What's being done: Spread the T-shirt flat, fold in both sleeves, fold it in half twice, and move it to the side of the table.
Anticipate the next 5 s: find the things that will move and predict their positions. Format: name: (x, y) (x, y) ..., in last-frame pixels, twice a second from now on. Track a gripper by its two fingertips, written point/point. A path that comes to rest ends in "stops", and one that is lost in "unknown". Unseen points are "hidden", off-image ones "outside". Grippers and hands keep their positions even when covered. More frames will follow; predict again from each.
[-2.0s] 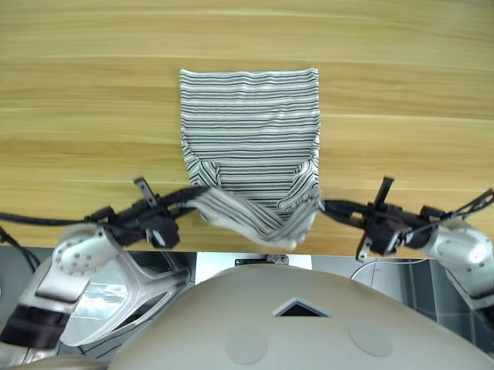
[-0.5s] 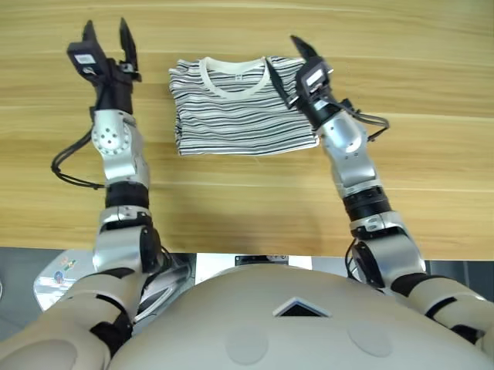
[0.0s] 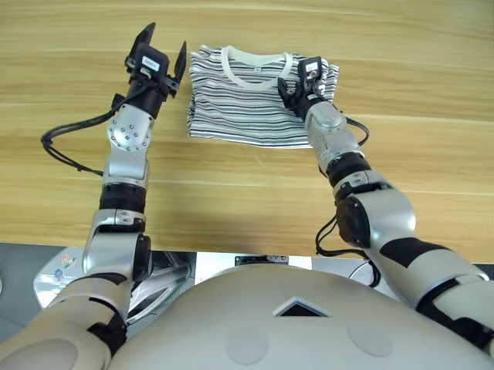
black and white striped T-shirt: (260, 98) (259, 103) (258, 109) (251, 123) (261, 168) (266, 173) (248, 160) (236, 125) (249, 132) (253, 136) (253, 136)
left gripper: (154, 22)/(185, 41) (166, 43)/(194, 58) (177, 64)/(202, 75) (178, 107)/(201, 113) (201, 176)/(224, 191) (220, 167)/(243, 185) (219, 151)/(242, 167) (198, 113)/(219, 123) (197, 113)/(218, 127) (182, 165)/(186, 184) (206, 187)/(204, 207)
right gripper: (279, 78)/(306, 68) (290, 67)/(318, 57) (300, 56)/(330, 45) (307, 71)/(337, 61) (323, 130)/(348, 116) (339, 155)/(361, 140) (293, 143)/(312, 127) (296, 139)/(313, 119) (305, 129)/(326, 107) (331, 154)/(342, 136) (321, 179)/(326, 160)

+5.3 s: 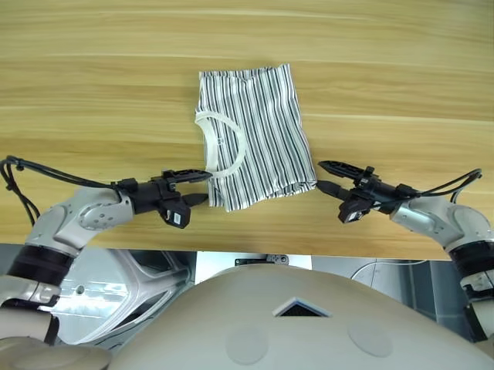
black and white striped T-shirt: (253, 136) (253, 136) (254, 136) (261, 143) (260, 151) (258, 136) (259, 119) (253, 104) (318, 106) (382, 108) (435, 110)
left gripper: (213, 175)/(210, 197) (229, 178)/(225, 197) (231, 183)/(228, 190) (232, 187)/(230, 192) (221, 176)/(219, 180) (211, 135)/(213, 139) (207, 103)/(211, 115) (84, 59)/(117, 55) (81, 78)/(109, 69) (77, 97)/(101, 82) (84, 106)/(105, 89)
right gripper: (314, 183)/(318, 163) (304, 180)/(306, 160) (303, 173)/(304, 166) (302, 189)/(302, 185) (304, 188)/(304, 184) (300, 128)/(302, 123) (296, 95)/(301, 82) (305, 61)/(332, 42) (354, 80)/(380, 66) (402, 99)/(427, 89) (430, 110)/(454, 103)

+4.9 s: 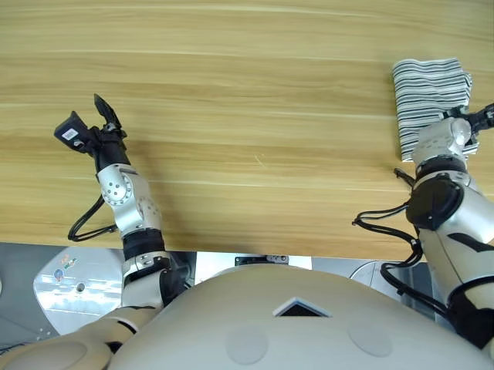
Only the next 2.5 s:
black and white striped T-shirt: (434, 109) (439, 112) (445, 115) stops
left gripper: (74, 112)/(95, 93) (121, 83)/(146, 74) (169, 53)/(198, 54) (190, 69)/(220, 75) (193, 85)/(229, 92) (193, 86)/(226, 91)
right gripper: (442, 114)/(465, 107) (384, 95)/(409, 89) (326, 76)/(353, 70) (309, 89)/(336, 83) (316, 99)/(343, 93) (316, 101)/(343, 95)

